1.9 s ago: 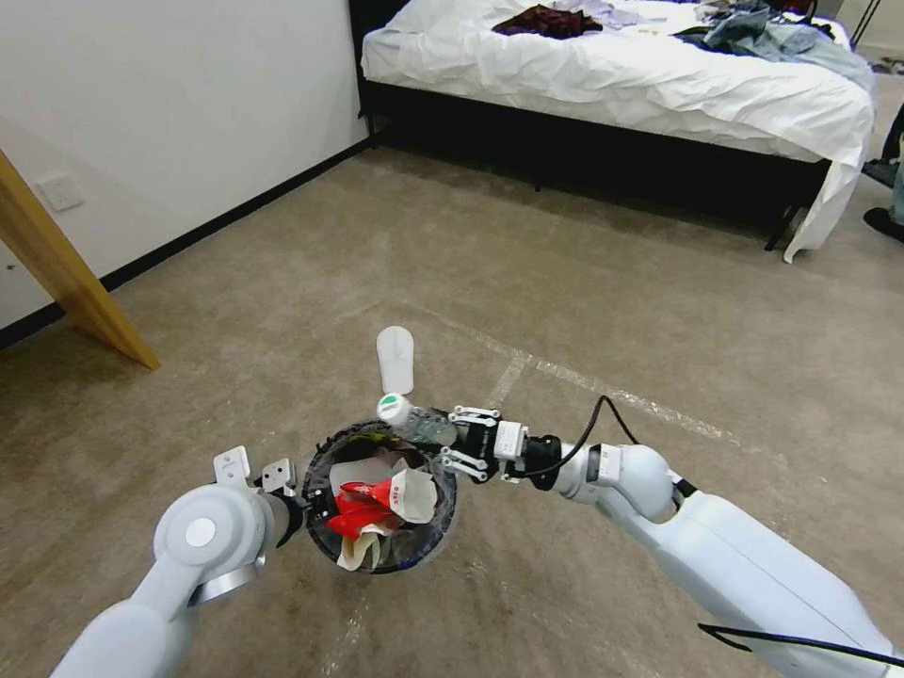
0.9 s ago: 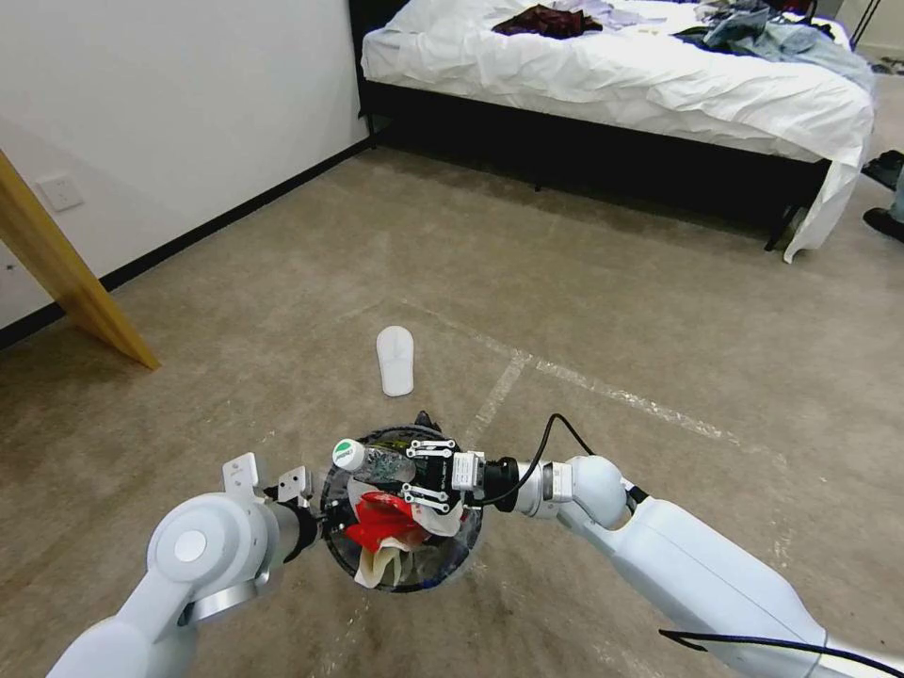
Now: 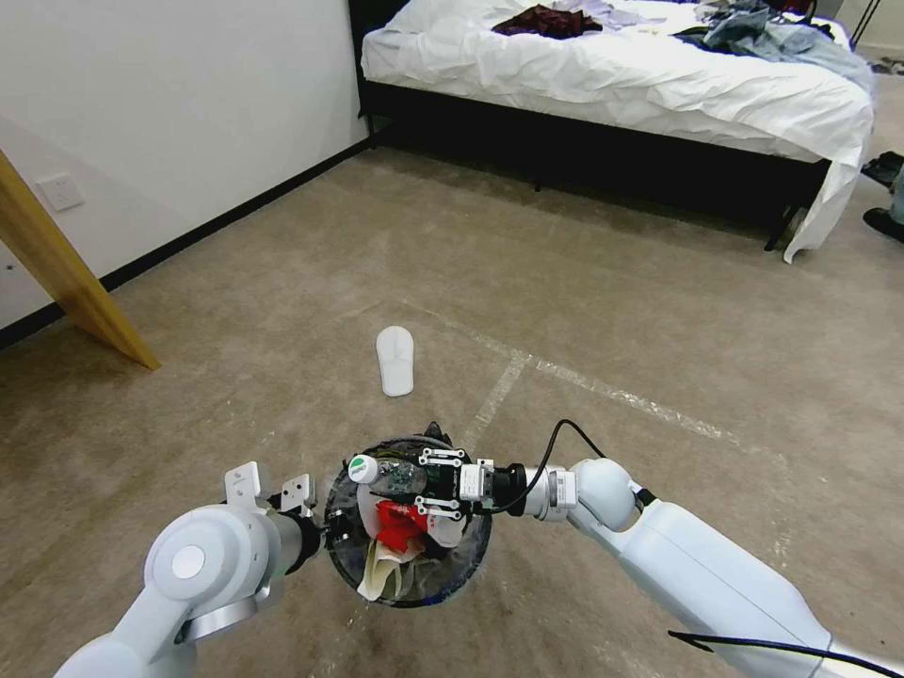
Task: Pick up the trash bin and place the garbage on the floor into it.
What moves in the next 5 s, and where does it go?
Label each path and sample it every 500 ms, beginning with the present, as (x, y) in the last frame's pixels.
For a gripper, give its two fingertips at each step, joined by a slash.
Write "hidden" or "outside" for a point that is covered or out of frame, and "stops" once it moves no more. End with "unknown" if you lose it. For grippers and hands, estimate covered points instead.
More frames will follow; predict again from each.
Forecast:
black trash bin: (408, 521) (407, 519) (406, 516) (399, 513) (377, 502) (348, 487) (331, 475) (314, 463) stops
clear plastic bottle: (391, 477) (398, 479) (401, 480) (394, 478) (370, 470) (342, 457) (325, 445) (308, 432) (310, 431) stops
robot's left gripper: (348, 527)/(348, 527) (350, 527)/(350, 527) (349, 526)/(349, 526) (344, 524)/(345, 524) (318, 514)/(318, 514) (281, 504)/(281, 504) (260, 502)/(260, 502) (256, 482)/(256, 482) (264, 477)/(264, 477) (259, 476)/(260, 476) (255, 477)/(255, 477)
robot's right gripper: (384, 459)/(379, 496) (391, 439)/(382, 516) (387, 438)/(379, 520) (382, 416)/(371, 504) (403, 361)/(383, 447) (433, 353)/(407, 428) (446, 355)/(416, 421) (462, 345)/(428, 404) (480, 331)/(443, 384) (480, 341)/(443, 391) (473, 350)/(440, 403)

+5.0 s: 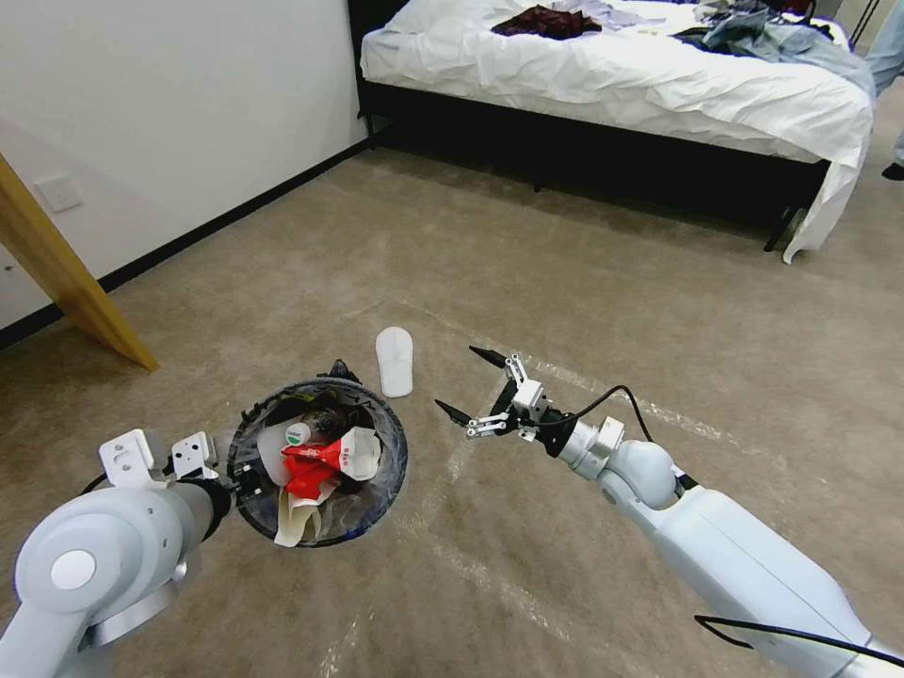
black trash bin: (318, 462) (313, 458) (312, 459) (314, 460) (316, 460) (318, 463) (312, 462) (310, 461) (297, 459) (295, 462) (288, 459)
clear plastic bottle: (315, 428) (308, 426) (308, 427) (311, 428) (314, 429) (315, 431) (309, 431) (307, 430) (295, 430) (292, 434) (285, 431)
white slipper: (395, 362) (392, 397) (390, 433) (390, 445) (390, 445) (393, 445) (400, 445) (400, 461) (399, 473) (403, 479) (406, 485)
robot's left gripper: (255, 477)/(255, 477) (250, 475)/(250, 474) (251, 477)/(251, 477) (252, 477)/(252, 477) (256, 478)/(256, 478) (257, 481)/(258, 481) (250, 478)/(250, 478) (252, 478)/(252, 478) (234, 476)/(234, 476) (235, 482)/(235, 482) (219, 473)/(219, 473)
robot's right gripper: (473, 350)/(440, 403) (473, 351)/(439, 403) (472, 354)/(438, 405) (472, 356)/(438, 407) (475, 358)/(441, 409) (473, 361)/(439, 413) (472, 366)/(439, 418) (467, 372)/(436, 424) (464, 372)/(433, 424) (456, 378)/(426, 430) (493, 407)/(460, 442)

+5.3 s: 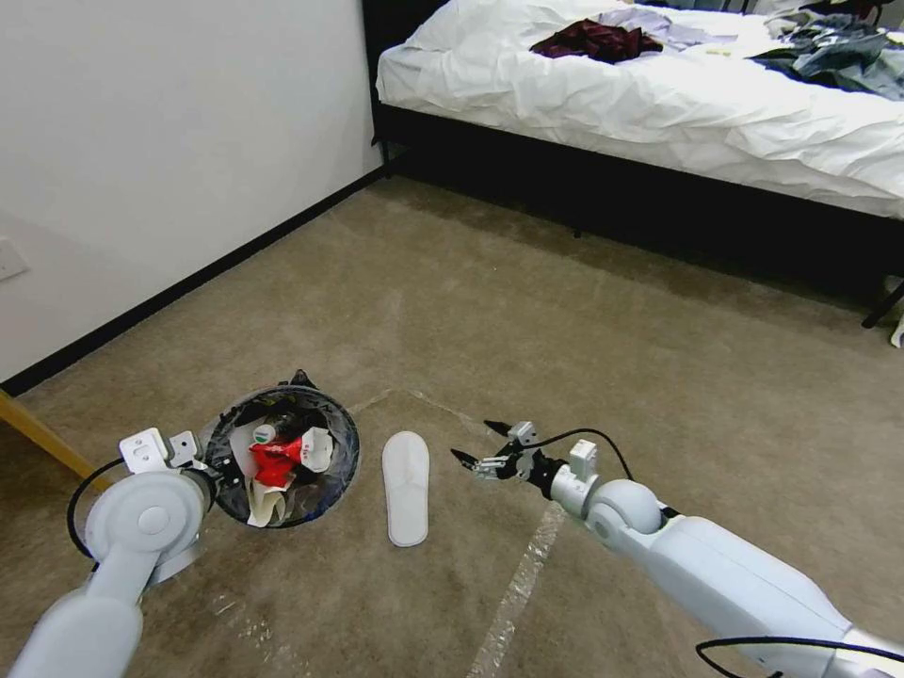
black trash bin: (282, 456) (269, 452) (273, 454) (280, 459) (282, 462) (284, 463) (289, 465) (293, 467) (295, 468) (299, 470) (306, 471)
clear plastic bottle: (280, 428) (266, 424) (271, 426) (278, 431) (280, 434) (281, 435) (286, 437) (290, 439) (293, 439) (297, 442) (304, 443)
white slipper: (407, 489) (407, 489) (407, 489) (407, 489) (407, 489) (407, 489) (407, 489) (405, 490) (404, 489) (405, 487) (419, 458)
robot's left gripper: (221, 470)/(221, 470) (208, 464)/(208, 464) (216, 470)/(216, 470) (225, 470)/(225, 470) (226, 475)/(226, 475) (230, 475)/(230, 475) (232, 479)/(233, 479) (238, 478)/(239, 478) (241, 480)/(241, 480) (242, 483)/(242, 483) (251, 477)/(251, 477)
robot's right gripper: (483, 426)/(450, 453) (461, 460)/(427, 481) (446, 470)/(410, 478) (437, 470)/(403, 473) (434, 488)/(398, 496) (431, 487)/(395, 496) (436, 486)/(401, 493) (429, 490)/(415, 493) (421, 496)/(421, 496) (420, 491)/(420, 491) (426, 449)/(425, 449)

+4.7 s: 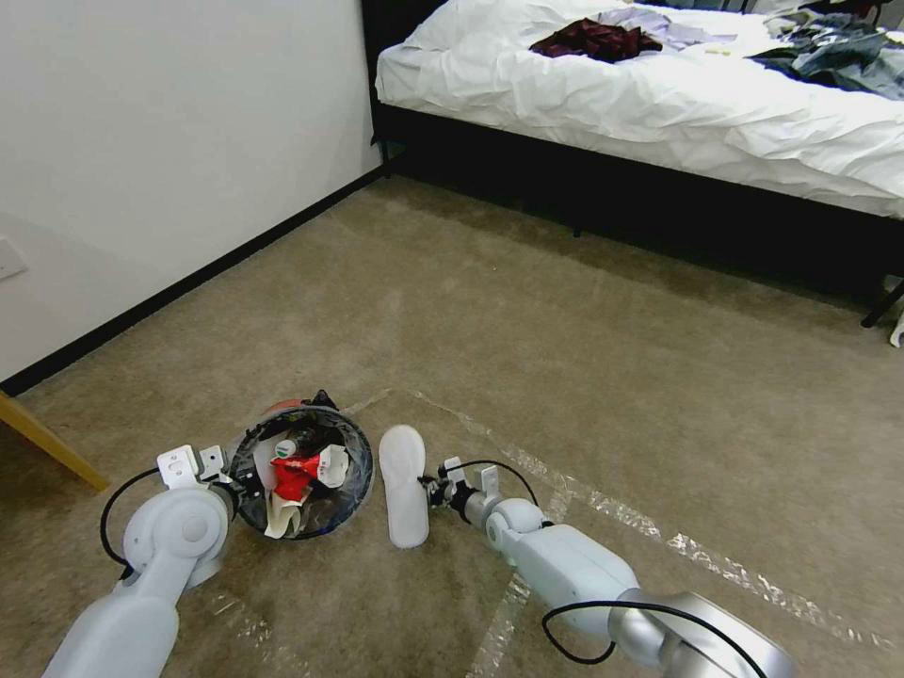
black trash bin: (302, 472) (309, 470) (314, 468) (332, 484) (349, 507) (356, 506) (356, 507) stops
clear plastic bottle: (299, 444) (306, 442) (314, 439) (336, 452) (352, 473) (359, 473) (359, 475) (356, 477) stops
white slipper: (405, 486) (429, 439) (455, 388) (458, 338) (383, 322) (314, 373) (292, 424) (298, 431) (297, 406) (293, 383) (289, 373)
robot's left gripper: (246, 482)/(246, 482) (254, 476)/(254, 476) (261, 476)/(261, 476) (279, 491)/(279, 491) (294, 508)/(294, 508) (301, 512)/(301, 511) (302, 511)/(302, 511) (299, 516)/(299, 515) stops
robot's right gripper: (422, 476)/(422, 476) (427, 427)/(427, 427) (473, 383)/(473, 383) (474, 337)/(474, 337) (409, 327)/(409, 327) (342, 371)/(342, 371) (327, 413)/(327, 413) (334, 418)/(334, 418) (329, 394)/(329, 395) (328, 379)/(328, 379) (324, 365)/(324, 365)

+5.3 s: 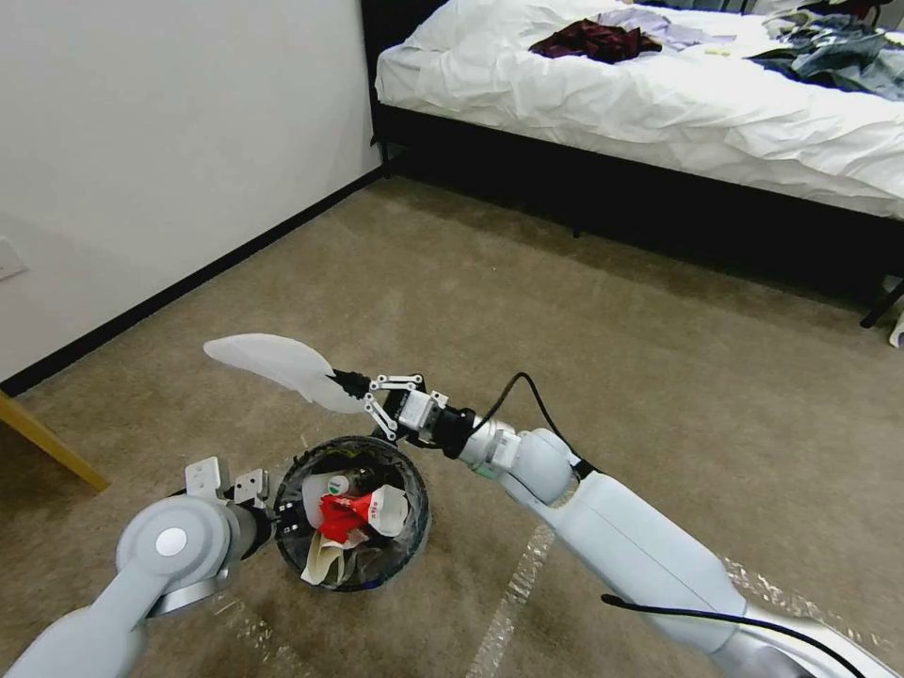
white slipper: (290, 374) (292, 429) (294, 444) (289, 446) (282, 445) (267, 427) (274, 425) (287, 432) (284, 452) (271, 483) (287, 494)
robot's right gripper: (334, 375)/(334, 376) (334, 417)/(334, 417) (330, 457)/(330, 457) (327, 436)/(327, 437) (323, 436)/(323, 436) (315, 414)/(315, 414) (318, 412)/(318, 412) (337, 424)/(337, 425) (329, 450)/(329, 450) (323, 463)/(323, 464) (328, 484)/(328, 484)

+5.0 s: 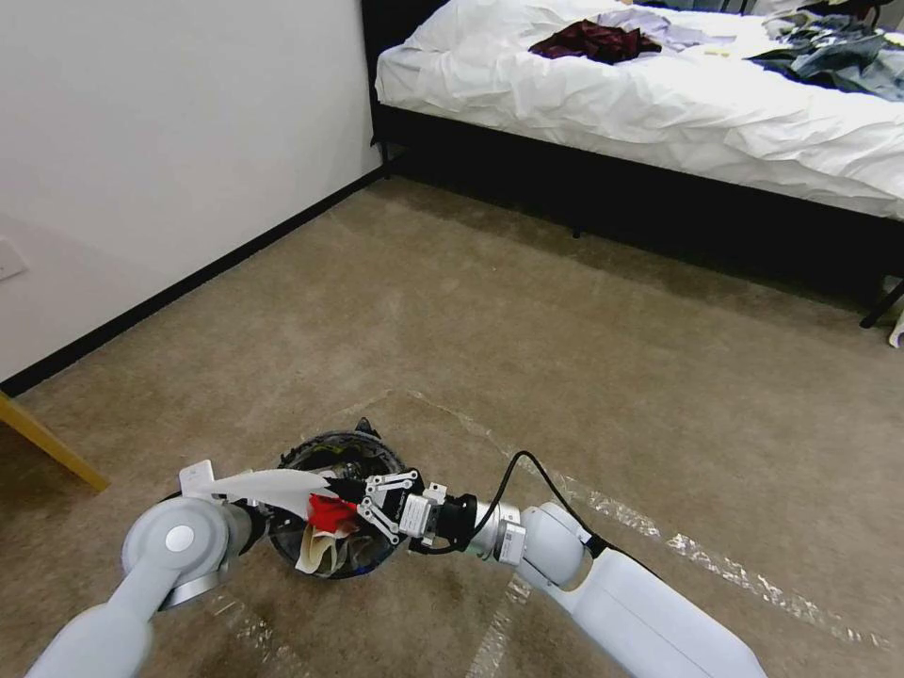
white slipper: (287, 494) (299, 501) (311, 505) (316, 504) (322, 502) (328, 502) (331, 500) (331, 491) (329, 478) stops
robot's right gripper: (328, 484)/(328, 484) (346, 488)/(346, 488) (343, 490)/(343, 491) (349, 492)/(349, 492) (349, 487)/(349, 488) (354, 490)/(354, 490) (360, 485)/(360, 485) (364, 469)/(355, 491) (373, 455)/(351, 508) (376, 453)/(351, 514) (370, 445)/(344, 509)

